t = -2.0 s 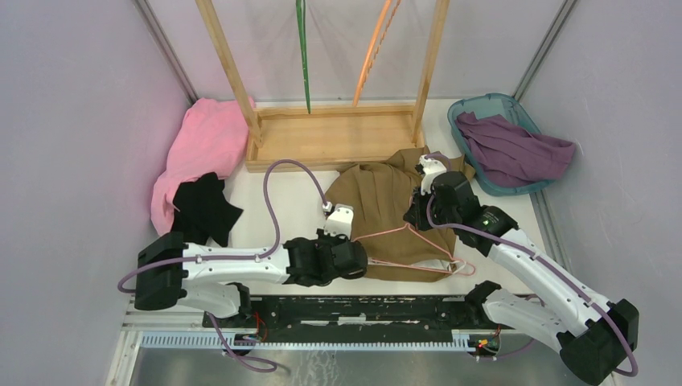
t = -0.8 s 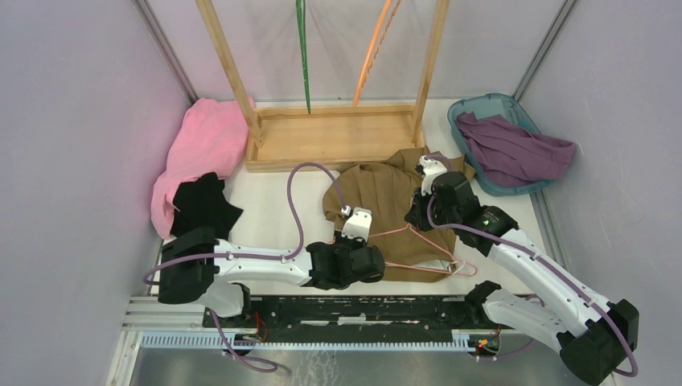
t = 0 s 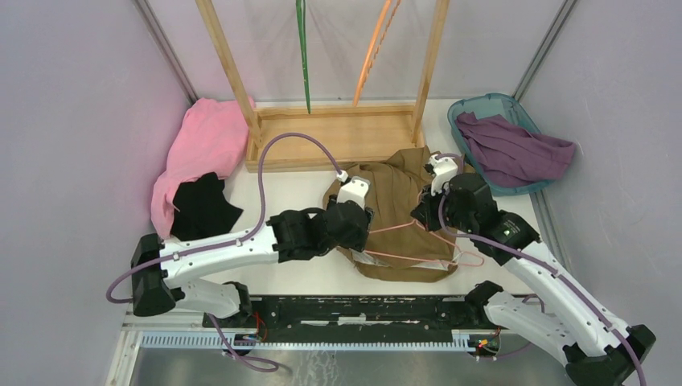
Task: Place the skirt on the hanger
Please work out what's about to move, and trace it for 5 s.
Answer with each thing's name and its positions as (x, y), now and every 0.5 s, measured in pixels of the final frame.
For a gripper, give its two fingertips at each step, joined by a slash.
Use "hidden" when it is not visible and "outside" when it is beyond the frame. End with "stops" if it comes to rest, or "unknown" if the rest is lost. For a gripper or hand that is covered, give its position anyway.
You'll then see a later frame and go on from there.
brown pleated skirt: (395, 213) (400, 213) (399, 211) (387, 211) (374, 212) (347, 222) (284, 225) (268, 217) (277, 199) (283, 183) (275, 177)
pink wire hanger: (413, 239) (408, 228) (410, 216) (400, 192) (388, 172) (346, 161) (257, 151) (246, 130) (254, 97) (252, 72) (259, 71)
robot's left gripper: (348, 226)/(367, 234) (377, 212)/(392, 226) (391, 214)/(400, 223) (384, 178)/(395, 186) (372, 162)/(384, 169) (335, 155)/(348, 160) (231, 139)/(246, 139) (206, 135)/(222, 132) (237, 90)/(254, 85) (220, 60)/(237, 55) (237, 59)/(251, 56)
robot's right gripper: (413, 212)/(413, 212) (409, 203)/(409, 203) (406, 189)/(406, 189) (399, 154)/(399, 154) (392, 139)/(401, 131) (429, 135)/(450, 126) (441, 140)/(463, 131) (435, 144)/(458, 135) (440, 147)/(463, 138) (437, 152)/(461, 143) (433, 157)/(456, 148)

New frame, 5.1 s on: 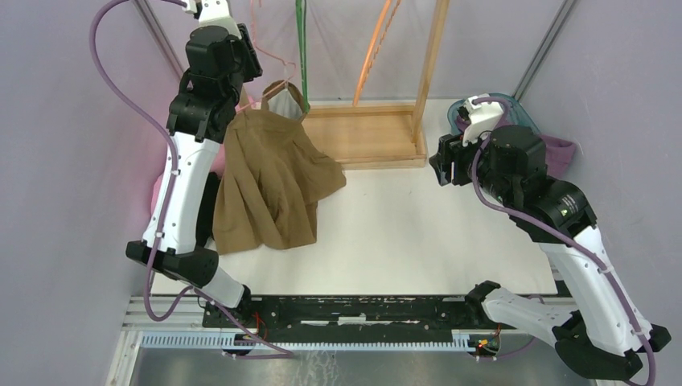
brown pleated skirt: (273, 176) (279, 176) (281, 186) stops
pink wire hanger: (260, 70) (269, 97) (274, 146) (275, 150) (275, 150) (275, 150) (275, 150) (276, 151) (279, 153) stops
green hanger: (303, 48) (306, 48) (313, 48) stops
orange hanger: (376, 45) (376, 45) (376, 45) (377, 45) (378, 45) (381, 45) (384, 45) (387, 45) stops
robot's left gripper: (239, 55)/(253, 51) (231, 17)/(246, 13) outside (281, 126)/(284, 126) (279, 141)/(284, 141) (275, 143)/(279, 143) (281, 143)/(286, 144) (283, 148)/(289, 149) (285, 154)/(292, 156) (286, 157)/(286, 157) (279, 155)/(284, 156)
robot's right gripper: (432, 157)/(456, 149) (428, 152)/(451, 145) (428, 150)/(449, 144) (409, 163)/(428, 159) (403, 168)/(420, 164) (401, 168)/(417, 164) (400, 168)/(417, 165) (398, 169)/(415, 166) stops

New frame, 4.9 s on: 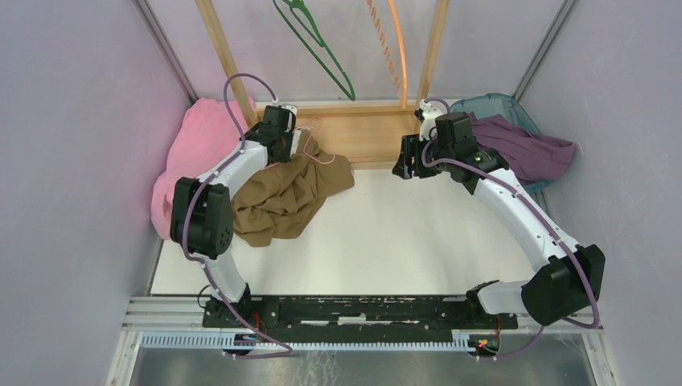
brown pleated skirt: (281, 187) (281, 187) (281, 187) (283, 187) (284, 187) (285, 184) (285, 179) (287, 172) (284, 167) (280, 161) (280, 150)
pink wire hanger: (280, 155) (280, 154) (280, 152) (279, 151) (276, 146) (268, 136) (261, 118) (263, 93) (258, 73) (255, 59) (256, 45)
robot's left gripper: (279, 156)/(283, 157) (282, 157)/(287, 159) (276, 153)/(286, 157) (281, 157)/(281, 157) (265, 142)/(265, 142) (265, 137)/(265, 137) (262, 118)/(262, 118) (259, 90)/(259, 90) (250, 68)/(250, 68) (233, 51)/(233, 51) (246, 32)/(246, 32)
robot's right gripper: (394, 170)/(411, 167) (392, 166)/(409, 163) (391, 171)/(408, 168) (390, 172)/(406, 170) (391, 166)/(408, 164) (395, 163)/(412, 160) (401, 162)/(418, 159) stops

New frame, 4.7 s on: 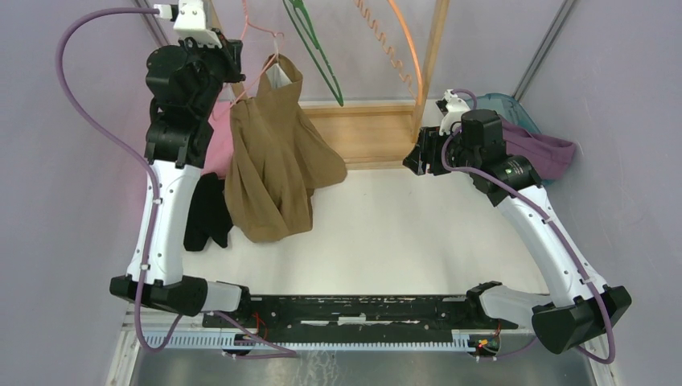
brown pleated skirt: (278, 158) (283, 143) (287, 143) (288, 144) (289, 144) stops
pink wire hanger: (254, 52) (258, 38) (264, 45) (266, 48) (269, 48) (273, 49) (280, 51) stops
robot's left gripper: (240, 40)/(240, 40) (246, 24)/(246, 24) (256, 29)/(256, 29) (252, 53)/(259, 52) (243, 94)/(275, 93) (277, 149)/(304, 149) (298, 154)/(325, 157) (309, 158)/(335, 163) (309, 159)/(336, 164) stops
robot's right gripper: (405, 161)/(423, 158) (406, 160)/(424, 157) (407, 160)/(425, 157) (419, 154)/(439, 154) (483, 139)/(503, 150) (502, 135)/(522, 146) (538, 159)/(556, 173) (552, 172)/(569, 187) (545, 169)/(561, 182) (543, 165)/(543, 165) (524, 117)/(524, 117)

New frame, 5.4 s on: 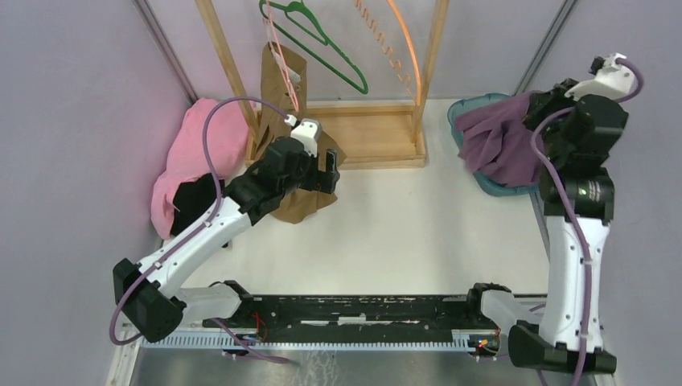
purple skirt: (505, 139) (447, 200) (417, 228) (405, 237) (397, 240) (390, 243) (386, 245) (382, 250) stops
robot's left gripper: (309, 167)/(337, 175) (302, 168)/(331, 176) (332, 188)/(358, 203) (341, 198)/(364, 220) (334, 190)/(359, 212) (333, 184)/(357, 210) (361, 204)/(361, 204) (342, 247)/(343, 247) (336, 281)/(336, 281) (345, 293)/(345, 293) (347, 295)/(347, 295)
robot's right gripper: (536, 94)/(536, 94) (491, 118)/(491, 118) (413, 162)/(413, 162) (368, 176)/(368, 176) (361, 180)/(361, 180) (359, 189)/(359, 189) (355, 196)/(355, 196) (389, 207)/(395, 204) (396, 201)/(405, 199) (375, 193)/(391, 187) (379, 207)/(395, 199)

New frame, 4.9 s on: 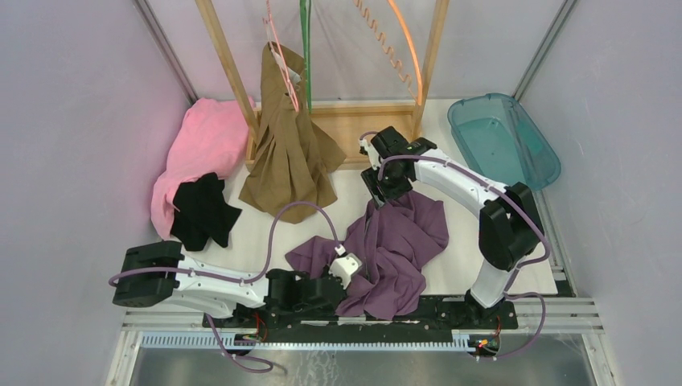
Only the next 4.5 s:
purple skirt: (379, 254) (379, 254) (379, 254) (384, 255) (374, 214) (359, 184) (366, 214) (371, 219) (372, 217) (371, 209)
orange hanger: (394, 43) (394, 43) (394, 43) (394, 43) (402, 35) (377, 42) (382, 39) stops
robot's left gripper: (347, 294)/(347, 294) (348, 298)/(348, 298) (349, 300)/(349, 300) (342, 272)/(342, 272) (330, 173)/(330, 173) (315, 151)/(315, 151) (331, 230)/(331, 230) (346, 268)/(346, 268) (336, 261)/(336, 261) (326, 234)/(327, 234)
robot's right gripper: (378, 207)/(393, 198) (373, 199)/(389, 190) (374, 202)/(384, 196) (400, 204)/(400, 204) (414, 144)/(414, 144) (448, 119)/(448, 119) (430, 216)/(430, 216) (429, 222)/(435, 222) (421, 140)/(437, 137) (407, 61)/(423, 58)

